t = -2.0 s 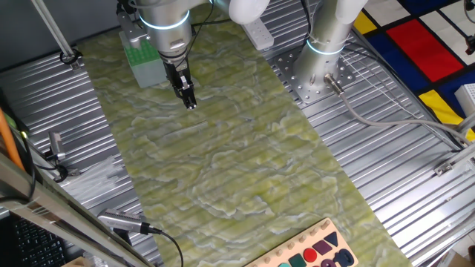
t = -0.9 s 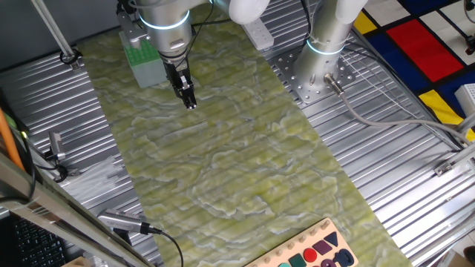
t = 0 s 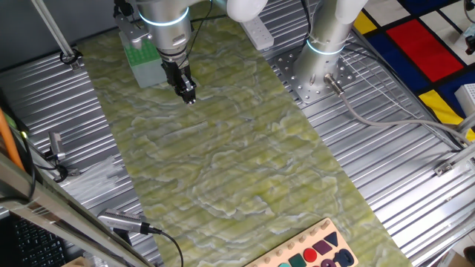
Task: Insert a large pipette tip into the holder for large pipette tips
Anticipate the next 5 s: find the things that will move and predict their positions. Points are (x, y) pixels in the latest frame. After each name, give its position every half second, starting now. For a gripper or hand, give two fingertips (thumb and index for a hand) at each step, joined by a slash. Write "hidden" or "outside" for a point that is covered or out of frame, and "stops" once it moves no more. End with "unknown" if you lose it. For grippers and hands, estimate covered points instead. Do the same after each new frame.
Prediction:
white pipette tip box with clear lid: (474, 107) (473, 103) (468, 93) (459, 88) (439, 76) (436, 74) (426, 60) stops
human hand: outside outside outside outside (467, 80)/(459, 67) (465, 100)/(453, 86) (455, 87)/(445, 70) outside outside outside outside
gripper: (189, 104)/(179, 92) (185, 101)/(184, 99) (184, 105)/(184, 105) (185, 115)/(185, 115) (186, 122)/(186, 122) (187, 126)/(187, 126) (188, 126)/(188, 126) (188, 126)/(188, 126) (188, 126)/(188, 126) (188, 126)/(188, 126) (193, 125)/(193, 123)

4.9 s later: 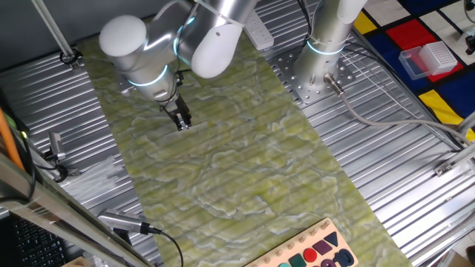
large clear pipette tip: (186, 128) (186, 128) (186, 128) (186, 128) (186, 128) (186, 128) (187, 129) (180, 122) (173, 114) (166, 106) (166, 101)
gripper: (190, 125)/(190, 125) (198, 125)/(196, 121) (203, 124)/(201, 120) (204, 126)/(202, 121) (205, 126)/(203, 121) (206, 126)/(204, 122) (205, 124)/(204, 122) (196, 115)/(195, 113) (183, 100)/(180, 99) (174, 89)/(170, 88) (168, 83)/(165, 83)

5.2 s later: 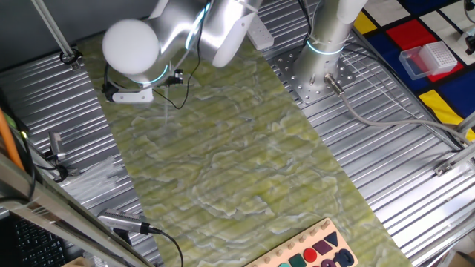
large clear pipette tip: (166, 99) (166, 99) (164, 103) (161, 94) (159, 80) (158, 70) (157, 62) (156, 54) (156, 48) (152, 47) (146, 44)
gripper: (168, 82)/(165, 82) (168, 82)/(164, 82) (168, 82)/(164, 82) (166, 79)/(163, 79) (156, 58)/(153, 58) (155, 43)/(152, 44) (155, 43)/(152, 43) (156, 43)/(153, 43) (156, 44)/(153, 44) (156, 44)/(152, 44) (151, 32)/(147, 32)

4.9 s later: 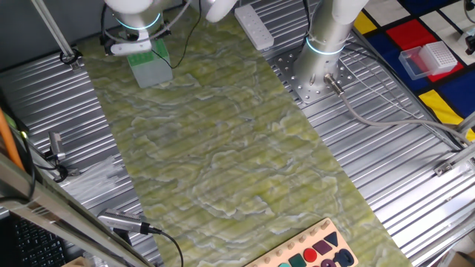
large clear pipette tip: (148, 47) (139, 36) (142, 32) (143, 34) (145, 36) hidden hidden hidden hidden hidden hidden
gripper: (152, 36)/(149, 37) (144, 17)/(141, 18) (147, 5)/(144, 6) (145, 2)/(142, 3) outside outside outside outside outside stops

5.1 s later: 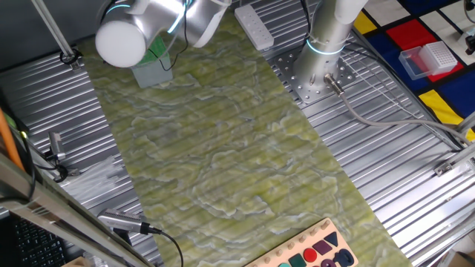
gripper: outside outside (140, 1)/(137, 2) (140, 2)/(137, 3) (140, 3)/(137, 4) (140, 5)/(137, 6) (141, 6)/(138, 7) (141, 7)/(138, 8) (141, 8)/(138, 9) stops

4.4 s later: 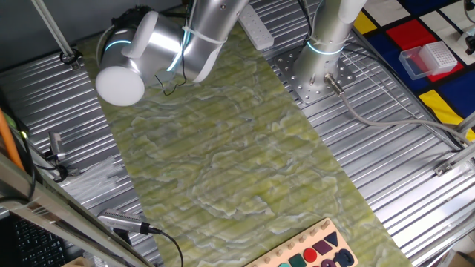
gripper: (142, 9)/(139, 10) (143, 11)/(140, 12) (145, 19)/(142, 19) (148, 32)/(145, 33) (155, 52)/(143, 50) (154, 75)/(140, 70) (141, 92)/(140, 91) (132, 104)/(132, 104) (124, 112)/(124, 112) (119, 115)/(119, 115) (119, 115)/(119, 115)

